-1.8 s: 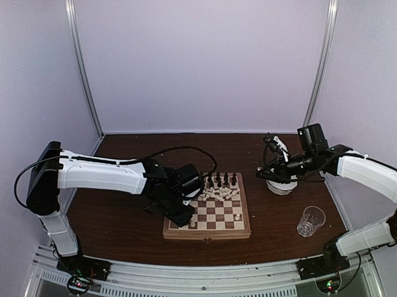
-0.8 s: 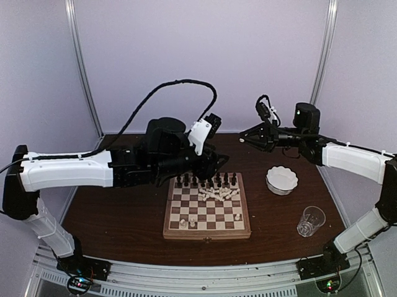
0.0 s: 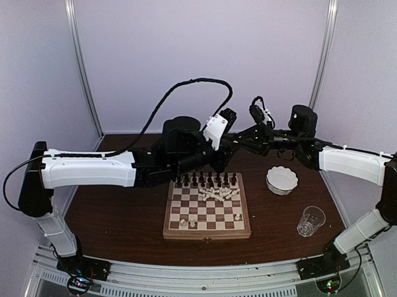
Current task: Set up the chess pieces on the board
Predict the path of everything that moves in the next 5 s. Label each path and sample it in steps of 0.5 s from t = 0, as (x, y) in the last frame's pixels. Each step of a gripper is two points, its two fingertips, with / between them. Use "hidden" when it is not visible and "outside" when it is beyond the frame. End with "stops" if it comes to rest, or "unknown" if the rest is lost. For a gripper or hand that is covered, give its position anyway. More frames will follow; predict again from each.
white chess pawn: (236, 142) hidden (236, 138) (228, 147) hidden (232, 167) hidden hidden hidden (207, 180) hidden
robot's left gripper: (232, 140)/(240, 146) (234, 141)/(237, 143) (232, 142)/(234, 144) (217, 147)/(219, 148) (222, 161)/(223, 162) (225, 169)/(227, 170) (226, 169)/(228, 170) (225, 169)/(230, 171) (225, 168)/(229, 169) (211, 174)/(214, 176) (170, 215)/(172, 218)
robot's right gripper: (233, 139)/(233, 141) (234, 138)/(233, 140) (241, 134)/(240, 140) (257, 166)/(257, 153) (247, 179)/(243, 162) (239, 172)/(236, 156) (235, 173)/(233, 168) (231, 170)/(231, 166) (231, 171)/(230, 167) (245, 168)/(245, 155) (269, 174)/(272, 166)

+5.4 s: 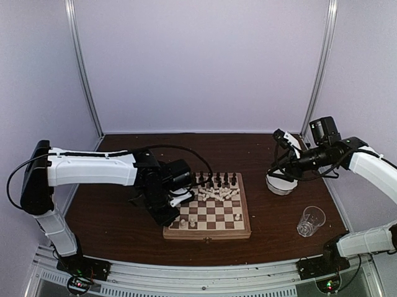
white chess pawn: (202, 191) (202, 191) (202, 191) (202, 191) (202, 191) (202, 191) (202, 191) (202, 191) (203, 191) (206, 197) (207, 200)
small white chess piece: (210, 193) (210, 193) (210, 193) (210, 193) (210, 193) (210, 193) (210, 193) (210, 193) (210, 193) (211, 200) (211, 203)
robot's left gripper: (166, 222)/(169, 225) (169, 222)/(172, 225) (171, 223)/(174, 227) (170, 220)/(177, 228) (168, 176)/(178, 185) (166, 171)/(178, 176) (158, 169)/(171, 174) (159, 169)/(172, 174) (164, 175)/(176, 181) (184, 185)/(195, 188) (198, 189)/(208, 186)
robot's right gripper: (268, 173)/(272, 166) (269, 173)/(272, 166) (269, 173)/(272, 166) (269, 173)/(272, 166) (257, 183)/(259, 176) (231, 205)/(232, 198) (221, 200)/(222, 195) (220, 205)/(222, 199) (223, 202)/(223, 199) stops

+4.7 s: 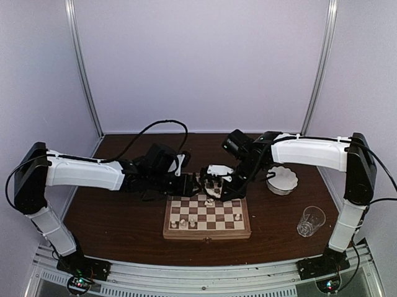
white chess queen: (215, 194) (217, 197) (218, 196) (219, 195) (219, 194) (219, 193) (218, 192) (218, 192) (219, 190) (220, 176) (220, 155)
white chess pawn: (207, 200) (207, 200) (204, 201) (202, 202) stops
white chess bishop: (208, 202) (208, 202) (205, 205) (203, 207) (201, 208) stops
robot's left gripper: (190, 189)/(201, 189) (203, 187)/(210, 184) (206, 187)/(209, 185) (200, 192)/(203, 191) (195, 195)/(203, 192) (202, 182)/(209, 181) (212, 188)/(218, 186) (214, 191)/(218, 189) (216, 191)/(218, 190) (217, 167)/(218, 165) (214, 149)/(215, 147)
robot's right gripper: (222, 200)/(222, 198) (223, 203)/(224, 200) (222, 202)/(223, 200) (223, 200)/(224, 197) (226, 199)/(227, 197) (227, 200)/(227, 197) (226, 198)/(226, 196) (226, 198)/(226, 196) (227, 198)/(227, 196) (240, 150)/(242, 145) (228, 152)/(230, 151)

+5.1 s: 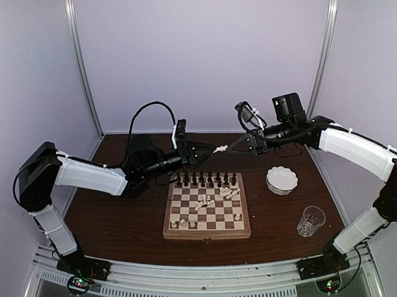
white chess queen: (220, 149) (220, 149) (219, 153) (216, 178) (209, 208) (204, 219) hidden hidden hidden hidden hidden
robot's left gripper: (214, 149)/(215, 147) (214, 149)/(215, 147) (210, 158)/(213, 153) (146, 138)/(156, 135) (133, 150)/(143, 149) (122, 144)/(132, 142) (122, 145)/(132, 143) (123, 145)/(133, 143) (123, 146)/(133, 144) (124, 146)/(133, 144) (131, 147)/(139, 145)
robot's right gripper: (227, 151)/(228, 150) (223, 149)/(224, 149) (225, 150)/(226, 149) (219, 178)/(220, 176) (214, 207)/(214, 204) (207, 220)/(207, 217) (206, 224)/(205, 221) (206, 224)/(206, 222) (206, 225)/(205, 221) (207, 227)/(205, 217) (220, 205)/(218, 193)

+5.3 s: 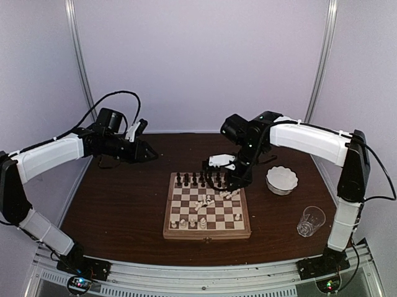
white chess bishop: (199, 206) (199, 206) (199, 205) (199, 205) (199, 206) (199, 206) (200, 206) (203, 207) (207, 204) (209, 202) (205, 204)
robot's left gripper: (151, 158)/(158, 157) (157, 166)/(164, 165) (155, 166)/(162, 165) (154, 166)/(161, 166) (167, 171)/(172, 172) (186, 195)/(191, 200) (192, 204)/(196, 209) (193, 201)/(196, 206) (200, 205)/(204, 210) (200, 207)/(202, 209) (198, 202)/(199, 204)
robot's right gripper: (229, 191)/(229, 183) (210, 200)/(212, 192) (200, 197)/(205, 190) (202, 200)/(208, 191) (206, 199)/(209, 190) (221, 204)/(220, 195) (230, 186)/(230, 178) (229, 185)/(230, 177) (229, 185)/(229, 177) (229, 185)/(230, 176) (228, 189)/(228, 182)

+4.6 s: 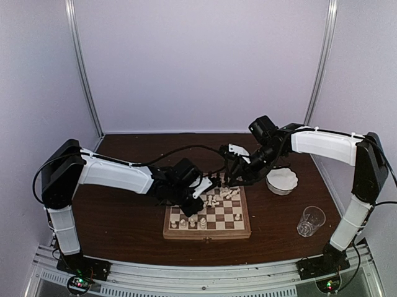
white chess pawn: hidden (202, 199) (207, 189) (218, 176) hidden hidden hidden (227, 176) (226, 176) hidden hidden
robot's left gripper: (200, 207)/(201, 209) (199, 202)/(200, 203) (205, 194)/(207, 195) (215, 180)/(216, 180) (216, 186)/(218, 186) (220, 187)/(221, 187) (213, 186)/(219, 184) (215, 172)/(222, 172) (223, 172)/(228, 171) (225, 173)/(229, 172) (224, 175)/(227, 175)
robot's right gripper: (229, 185)/(230, 177) (228, 190)/(228, 182) (228, 186)/(227, 179) (235, 187)/(231, 173) (229, 192)/(224, 177) (223, 191)/(220, 182) (225, 183)/(224, 180) (227, 181)/(227, 178) (226, 181)/(226, 178) (226, 178)/(226, 175) (231, 179)/(231, 169)

